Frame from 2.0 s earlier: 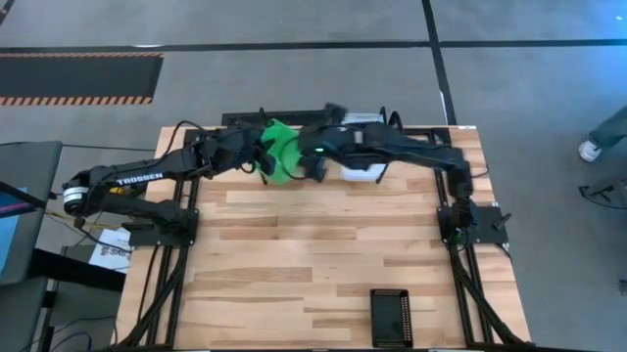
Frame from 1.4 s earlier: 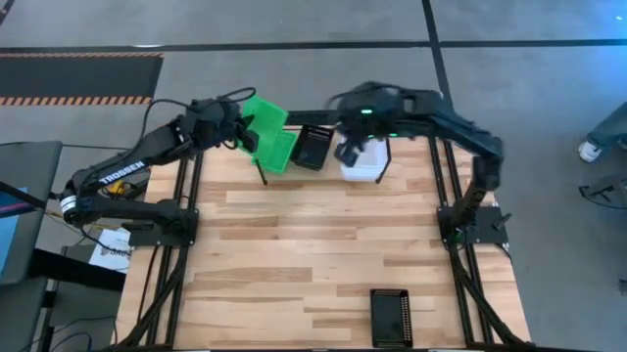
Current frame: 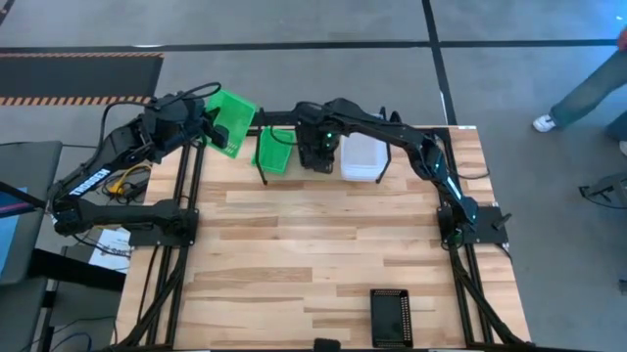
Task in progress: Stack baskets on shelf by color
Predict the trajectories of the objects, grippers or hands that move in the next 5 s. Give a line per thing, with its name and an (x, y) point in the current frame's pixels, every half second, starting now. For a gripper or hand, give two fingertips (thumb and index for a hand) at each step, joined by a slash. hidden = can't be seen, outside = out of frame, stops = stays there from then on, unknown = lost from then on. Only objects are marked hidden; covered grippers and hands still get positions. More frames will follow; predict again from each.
green plastic basket: (228, 123) (228, 123) (228, 124) (227, 127) (227, 127) (227, 127) (227, 127) (253, 127) (255, 114) (228, 108) (211, 112)
passerby's right hand: (624, 48)/(618, 47) (591, 41)/(581, 42) (582, 75)/(570, 76) (559, 197)/(548, 197) outside outside outside outside outside outside outside
robot's left gripper: (219, 109)/(219, 109) (219, 109)/(219, 109) (219, 110)/(219, 110) (218, 113)/(218, 113) (218, 114)/(218, 114) (218, 114)/(218, 114) (218, 114)/(218, 114) (240, 119)/(240, 119) (262, 100)/(262, 100) (208, 96)/(208, 96) (196, 101)/(196, 101)
robot's right gripper: (322, 155)/(322, 155) (321, 158)/(321, 158) (318, 170)/(318, 170) (322, 154)/(322, 154) (331, 148)/(331, 148) (334, 144)/(334, 144) (291, 153)/(291, 153) (338, 96)/(338, 96) (388, 82)/(388, 82) (291, 123)/(291, 123) (280, 160)/(280, 160)

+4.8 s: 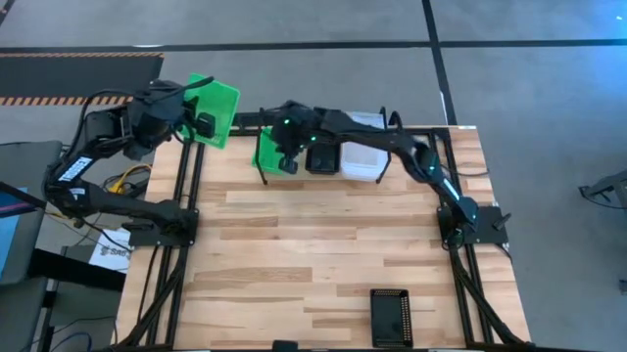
green plastic basket: (211, 110) (211, 113) (211, 113) (261, 126) (302, 154) (288, 142) (284, 136) (291, 148) (294, 148) (283, 148) (284, 146)
green plastic basket: (274, 151) (278, 152) (285, 154) stops
robot's left gripper: (198, 98)/(198, 98) (197, 101)/(197, 101) (197, 101)/(197, 101) (250, 117)/(250, 117) (287, 149)/(287, 149) (271, 146)/(271, 146) (270, 141)/(270, 141) (275, 149)/(275, 149) (284, 140)/(284, 140) (294, 136)/(294, 136) (293, 125)/(293, 125)
robot's right gripper: (276, 150)/(276, 150) (287, 163)/(287, 163) (293, 146)/(293, 146) (345, 82)/(345, 82) (424, 34)/(424, 34) (444, 33)/(444, 33) (441, 36)/(441, 36) (434, 42)/(434, 42) (432, 43)/(432, 43) (421, 50)/(421, 50) (407, 58)/(407, 58)

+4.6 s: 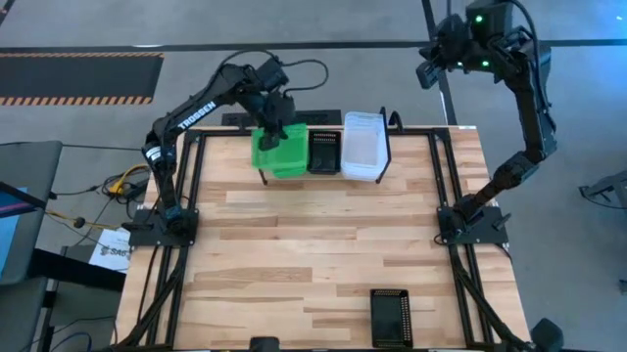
green plastic basket: (280, 148) (285, 146) (290, 144) (295, 142) (294, 143) (293, 144) (292, 145) (293, 148) stops
robot's left gripper: (287, 138)/(287, 138) (297, 123)/(297, 123) (293, 136)/(293, 136) (279, 141)/(279, 141) (274, 149)/(274, 149) (268, 145)/(268, 145) (274, 151)/(274, 151) (280, 146)/(280, 146) (269, 144)/(276, 146) (274, 111)/(279, 112) (259, 114)/(259, 114)
robot's right gripper: (418, 52)/(418, 52) (410, 56)/(410, 56) (433, 45)/(433, 45) (429, 47)/(429, 47) (426, 51)/(426, 51) (423, 54)/(423, 54) (423, 55)/(423, 55) (420, 59)/(420, 59) (421, 60)/(421, 60) (390, 76)/(390, 76) (329, 119)/(329, 119)

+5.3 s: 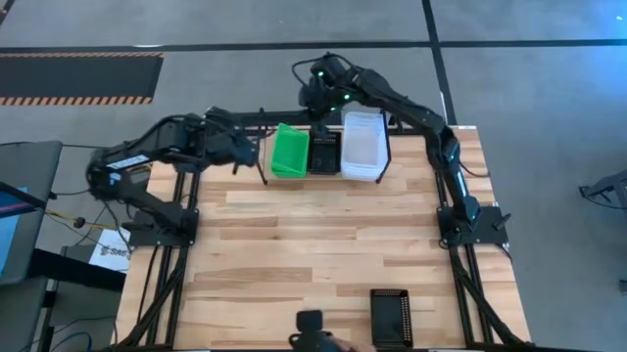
passerby's left hand: outside outside outside outside outside (566, 204)/(558, 214) (569, 144)/(562, 153) (566, 56)/(560, 68) (598, 17)/(594, 27) outside outside
robot's left gripper: (237, 130)/(237, 130) (229, 141)/(229, 141) stops
robot's right gripper: (299, 121)/(299, 120) (293, 131)/(294, 126) (294, 130)/(295, 125) (293, 140)/(294, 135) (295, 136)/(295, 136) (296, 134)/(296, 134) (292, 137)/(292, 135) (293, 137)/(293, 134) (293, 142)/(293, 139) (294, 137)/(294, 136) (294, 134)/(294, 134)

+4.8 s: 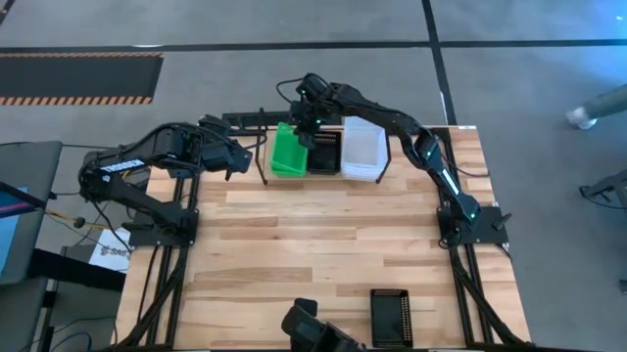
operator's right hand: outside outside (312, 341)/(313, 329) (307, 335)/(312, 326) (305, 335)/(313, 323) (310, 328)/(318, 316) (313, 336)/(316, 325) (319, 337)/(321, 325) (322, 337)/(323, 326) (318, 333)/(322, 321) (323, 326)/(333, 313)
robot's right gripper: (293, 133)/(293, 133) (292, 132)/(292, 132) (283, 135)/(284, 131) (285, 141)/(287, 129) (286, 141)/(287, 131) (292, 139)/(294, 128) (291, 136)/(291, 132) (291, 132)/(291, 131) (300, 126)/(300, 126) (294, 129)/(294, 125) (302, 123)/(302, 111)

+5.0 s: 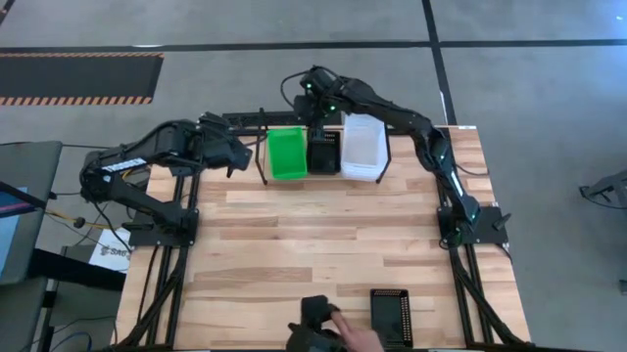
black plastic basket: (391, 318) (391, 318) (391, 318) (391, 318) (391, 318) (391, 318) (391, 318) (391, 318) (385, 307) (356, 256) (333, 214)
robot's left gripper: (227, 136)/(227, 136) (271, 123)/(271, 123) (280, 130)/(280, 130) (281, 147)/(281, 147) (262, 170)/(262, 170) (237, 208)/(237, 208) (240, 225)/(240, 225) (241, 225)/(241, 225) (241, 225)/(241, 225) (242, 224)/(242, 224) (247, 215)/(247, 215)
robot's right gripper: (302, 123)/(302, 111) (361, 72)/(361, 71) (403, 53)/(403, 53) (404, 88)/(404, 88) (390, 145)/(390, 145) (430, 201)/(430, 201) (417, 270)/(417, 270) (391, 292)/(393, 284) (399, 300)/(399, 287) (392, 288)/(392, 287) (334, 162)/(334, 162)

